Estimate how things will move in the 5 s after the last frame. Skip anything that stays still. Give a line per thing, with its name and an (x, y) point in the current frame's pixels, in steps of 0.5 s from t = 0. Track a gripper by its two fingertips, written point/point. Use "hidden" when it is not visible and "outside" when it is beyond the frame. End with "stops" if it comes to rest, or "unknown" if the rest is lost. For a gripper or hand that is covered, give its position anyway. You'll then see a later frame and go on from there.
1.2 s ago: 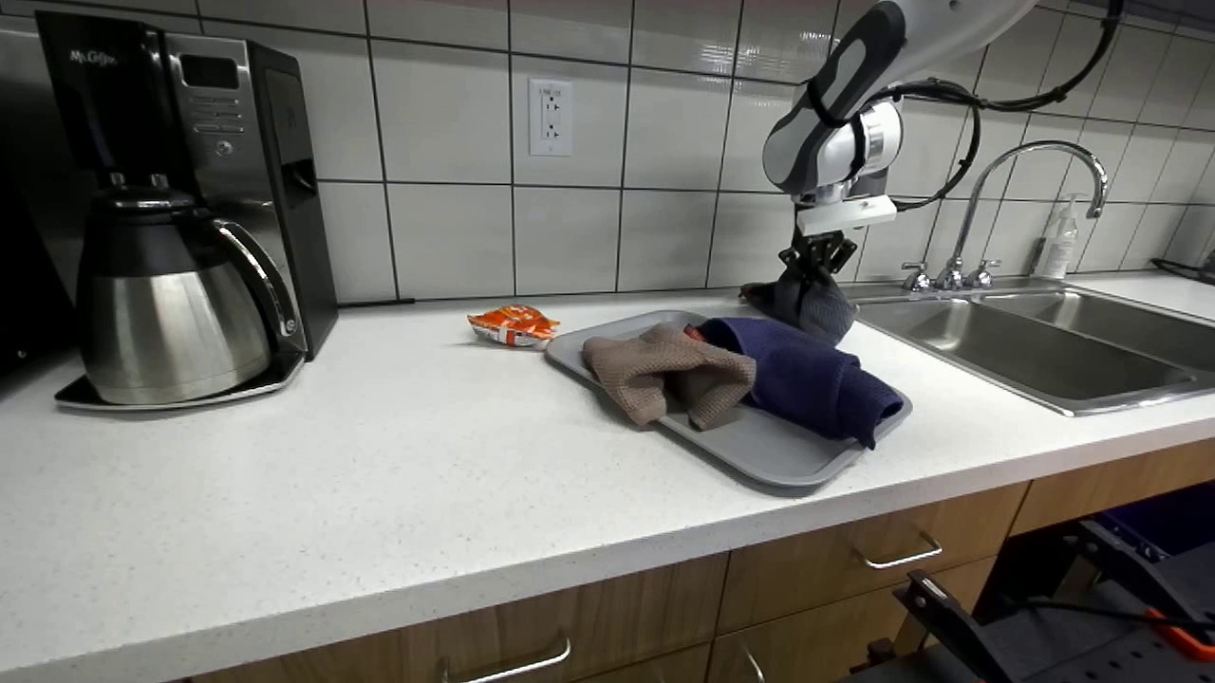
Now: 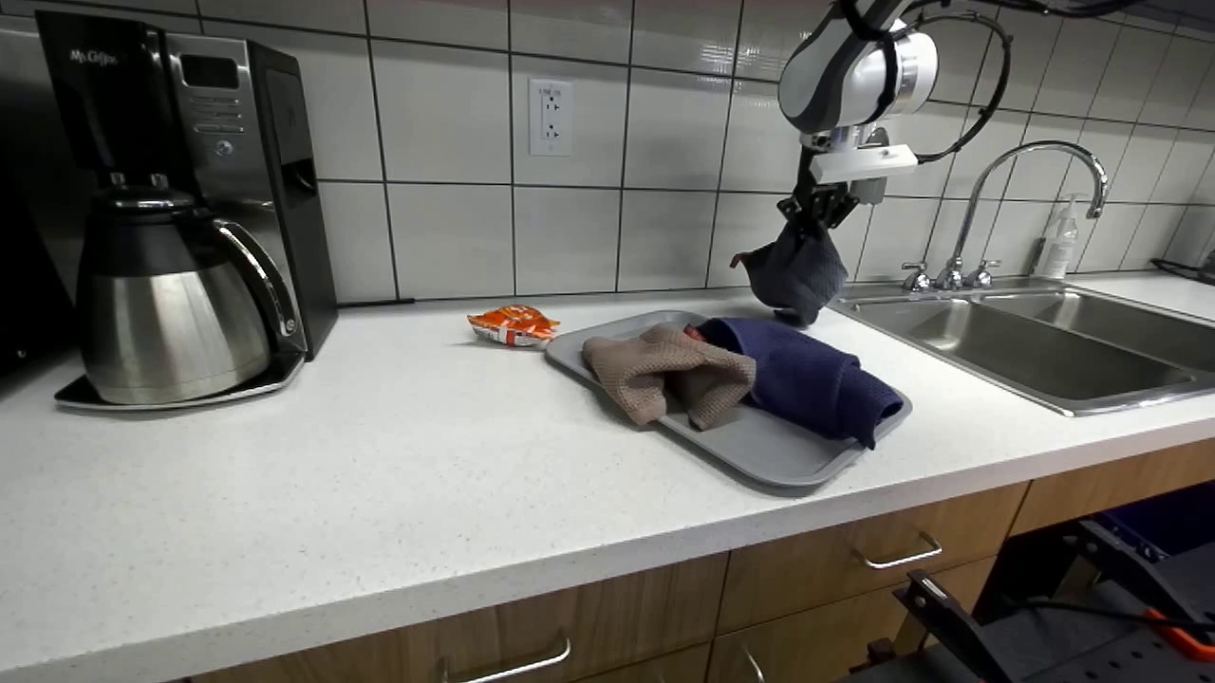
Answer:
dark gray towel: (794, 273) (777, 272) (760, 270) (739, 267) (721, 263) (713, 260) (703, 269) (704, 290) (695, 300) (689, 309) (689, 314)
gripper: (812, 251)/(809, 252) (803, 248)/(800, 248) (783, 249)/(780, 249) (750, 245)/(748, 246) (732, 237)/(729, 237) (723, 233)/(720, 233) (714, 239)/(711, 239) (717, 269)/(714, 269) (707, 284)/(704, 285) (710, 289)/(704, 291) (729, 281)/(698, 290)

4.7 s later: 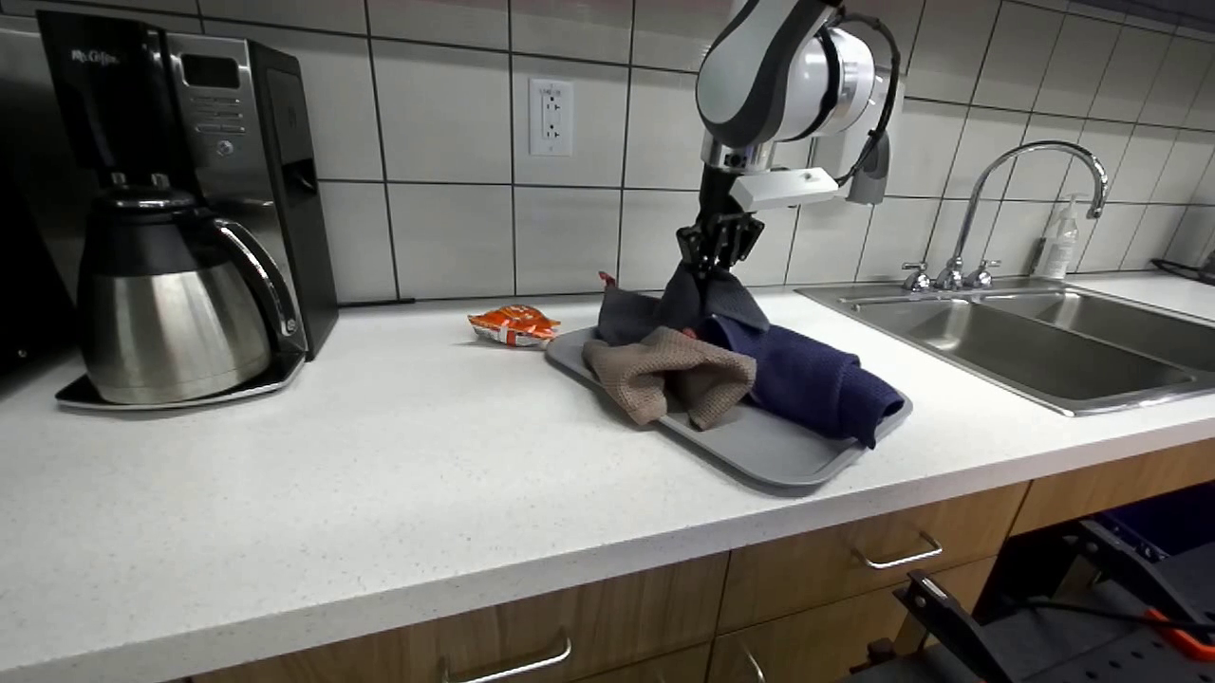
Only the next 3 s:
gripper: (717, 287)/(702, 292) (734, 275)/(696, 287) (751, 257)/(706, 270) (781, 244)/(734, 257) (807, 260)/(756, 274) (842, 281)/(778, 287) (870, 272)/(800, 272)

